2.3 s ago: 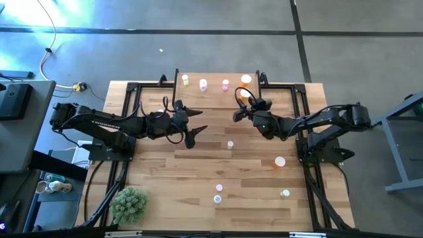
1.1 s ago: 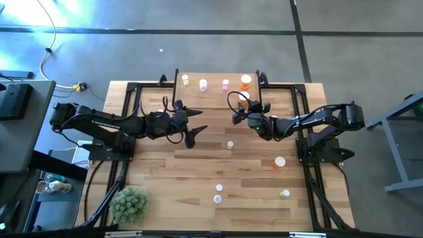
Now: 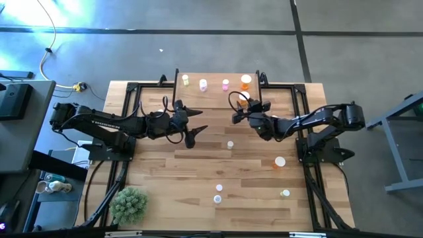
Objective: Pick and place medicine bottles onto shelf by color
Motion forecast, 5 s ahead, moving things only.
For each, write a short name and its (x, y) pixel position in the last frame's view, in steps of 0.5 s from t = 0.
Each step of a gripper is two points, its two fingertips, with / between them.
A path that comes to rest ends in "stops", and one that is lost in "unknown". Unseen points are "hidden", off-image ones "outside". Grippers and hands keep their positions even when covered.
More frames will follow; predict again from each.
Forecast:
orange pill bottle: (243, 99) (243, 99) (243, 99) (243, 99) (243, 99) (243, 99) (243, 99) (243, 99) (244, 98) (245, 96) (247, 92)
robot's left gripper: (203, 112)/(207, 125) (203, 112)/(208, 125) (203, 112)/(208, 125) (203, 113)/(207, 126) (202, 122)/(205, 135) (196, 145)/(197, 158) (199, 141)/(201, 155) (199, 141)/(201, 155) (197, 132)/(200, 145) (196, 127)/(200, 140) (196, 122)/(200, 135)
robot's right gripper: (237, 101)/(247, 97) (235, 102)/(245, 98) (236, 100)/(248, 95) (237, 95)/(249, 90) (232, 106)/(242, 97) (226, 130)/(232, 118) (226, 129)/(232, 118) (230, 121)/(235, 115) (236, 107)/(237, 107) (240, 99)/(240, 99) (241, 96)/(241, 96)

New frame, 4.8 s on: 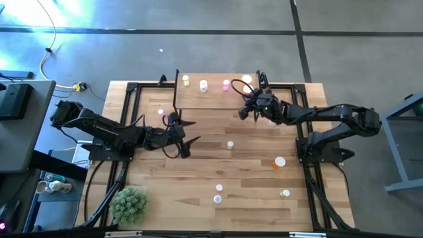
robot's left gripper: (196, 123)/(201, 136) (197, 123)/(201, 136) (195, 125)/(197, 139) (167, 124)/(174, 135) (169, 136)/(176, 146) (176, 142)/(181, 154) (176, 142)/(181, 154) stops
robot's right gripper: (242, 96)/(242, 96) (239, 102)/(239, 102) (236, 135)/(237, 131) (238, 143)/(238, 136) (236, 155)/(234, 147) (226, 174)/(223, 166) (223, 188)/(219, 180) (221, 193)/(217, 185) stops

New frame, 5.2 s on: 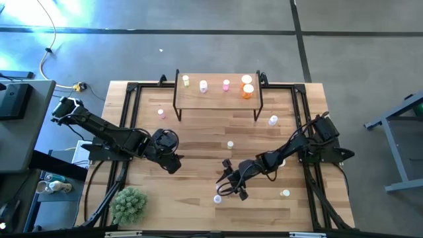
small pink bottle: (219, 188) (219, 188) (218, 171) (216, 154) (220, 123) (229, 89) (228, 89) (227, 92) stops
robot's left gripper: (178, 145)/(183, 156) (178, 145)/(183, 156) (178, 145)/(183, 156) (178, 145)/(183, 156) (181, 136)/(186, 147) (183, 132)/(189, 144) (184, 131)/(190, 144) (190, 134)/(193, 148) stops
robot's right gripper: (221, 192)/(216, 184) (220, 193)/(216, 185) (219, 191)/(217, 186) (213, 171)/(212, 166) (218, 123)/(219, 118) (227, 86)/(230, 82) (227, 90)/(230, 86) (223, 94)/(226, 91) (224, 95)/(226, 92) (224, 96)/(227, 91) (224, 94)/(229, 88)

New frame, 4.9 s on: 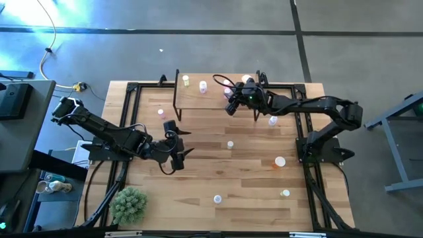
robot's left gripper: (191, 134)/(194, 148) (191, 134)/(194, 148) (191, 132)/(194, 146) (201, 133)/(204, 146) (214, 140)/(217, 152) (224, 142)/(227, 154) (231, 139)/(234, 151) (231, 137)/(234, 147) (230, 139)/(232, 146) (231, 141)/(232, 145) (232, 143)/(233, 147)
robot's right gripper: (225, 94)/(229, 89) (223, 93)/(229, 87) (227, 91)/(233, 84) (235, 100)/(240, 92) stops

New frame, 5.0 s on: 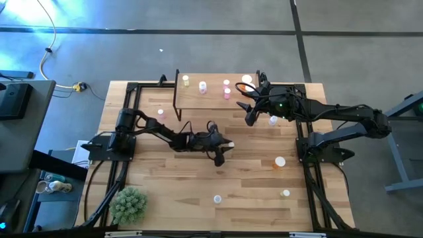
small pale yellow bottle: (231, 145) (214, 127) (198, 108) (187, 93) stops
robot's left gripper: (232, 143)/(233, 147) (224, 132)/(225, 137) (199, 104)/(202, 108) (184, 88)/(188, 91) (184, 86)/(188, 89) (185, 87)/(189, 89) (184, 86)/(189, 89) (182, 80)/(189, 85) (184, 82)/(190, 89) (190, 108)/(192, 117) (191, 130)/(193, 139)
robot's right gripper: (237, 102)/(242, 94) (237, 102)/(241, 94) (237, 102)/(241, 94) (237, 101)/(241, 94) (237, 101)/(241, 94) (237, 101)/(242, 94) (237, 101)/(242, 94) (237, 101)/(242, 94) (235, 110)/(239, 101) (233, 136)/(233, 123) (227, 164)/(225, 150)

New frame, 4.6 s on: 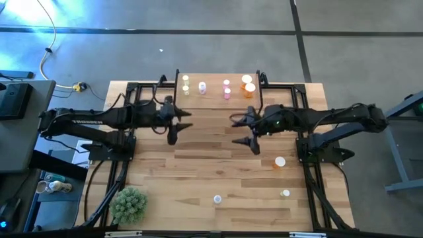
white medicine bottle: (217, 199) (217, 199) (217, 199) (217, 199) (217, 199) (217, 199) (216, 197) (211, 180) (206, 149) (207, 126) (207, 103)
robot's left gripper: (191, 115)/(193, 124) (191, 132)/(192, 141) (191, 136)/(192, 145) (191, 136)/(192, 145) (191, 136)/(192, 145) (191, 136)/(192, 145) (191, 136)/(192, 144) (191, 136)/(192, 145) (188, 128)/(190, 137) stops
robot's right gripper: (232, 142)/(231, 128) (226, 170)/(223, 156) (219, 194)/(215, 180) (217, 203)/(213, 189) (217, 206)/(214, 193) (216, 206)/(214, 195) (215, 203)/(214, 198) (207, 186)/(207, 180) (202, 145)/(203, 139) (205, 111)/(207, 105) (206, 95)/(208, 89)

